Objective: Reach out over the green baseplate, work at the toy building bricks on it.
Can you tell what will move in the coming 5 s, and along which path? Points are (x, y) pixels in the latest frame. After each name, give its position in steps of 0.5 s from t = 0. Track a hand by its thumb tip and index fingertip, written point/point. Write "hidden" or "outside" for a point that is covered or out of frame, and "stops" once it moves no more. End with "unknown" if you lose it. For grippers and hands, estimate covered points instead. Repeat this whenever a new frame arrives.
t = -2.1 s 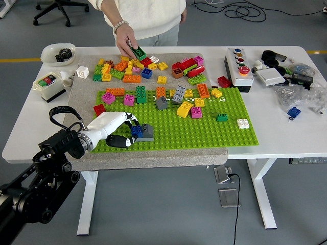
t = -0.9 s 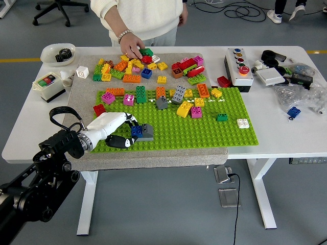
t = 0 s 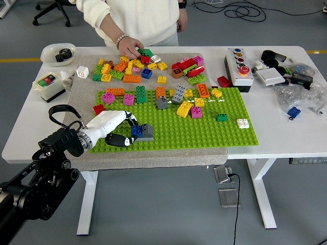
white and black robot hand: (136, 137)/(137, 126) (136, 140)/(139, 121) (137, 139)/(139, 114) (131, 131)/(131, 107) (138, 142)/(129, 122) (144, 145)/(136, 126) (145, 148)/(137, 129) (146, 150)/(138, 130) (147, 150)/(140, 131) (148, 147)/(140, 129) (148, 137)/(139, 119)
human hand with black watch on the right: (179, 30)/(179, 32) (181, 32)/(180, 35) (180, 32)/(180, 34) (180, 31)/(179, 34) (180, 31)/(179, 33) (180, 31)/(179, 33) (180, 31)/(179, 33) (180, 31)/(180, 33) (181, 31)/(180, 34) (191, 46)/(195, 51) (184, 68)/(196, 79)

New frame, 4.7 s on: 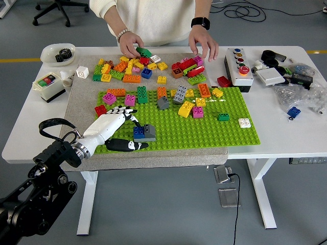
long dark green brick: (144, 53) (136, 50) (143, 66) stops
white and black robot hand: (148, 145)/(140, 128) (147, 132)/(138, 113) (132, 118)/(128, 85) (121, 106)/(124, 73) (117, 93)/(122, 72) (109, 79)/(120, 73) (114, 86)/(121, 65) (121, 94)/(121, 61) (119, 87)/(121, 57) (114, 74)/(120, 63) (114, 73)/(121, 63)
human hand with bead bracelet on the left: (142, 47)/(139, 56) (138, 46)/(131, 53) (119, 37)/(109, 42) (65, 10)/(52, 3) outside outside outside outside outside outside outside
human hand with black watch on the right: (196, 54)/(203, 59) (176, 77)/(191, 92) (156, 60)/(163, 72) (64, 10)/(53, 4) outside outside outside outside outside outside outside

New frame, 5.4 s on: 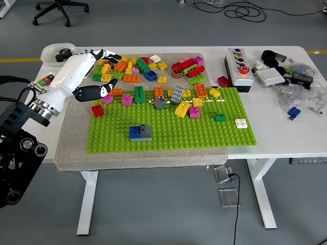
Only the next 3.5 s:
white and black robot hand: (116, 80)/(121, 58) (115, 83)/(119, 59) (115, 85)/(118, 60) (116, 91)/(118, 64) (116, 93)/(117, 65) (116, 89)/(117, 61) (118, 88)/(118, 60) (119, 87)/(119, 59)

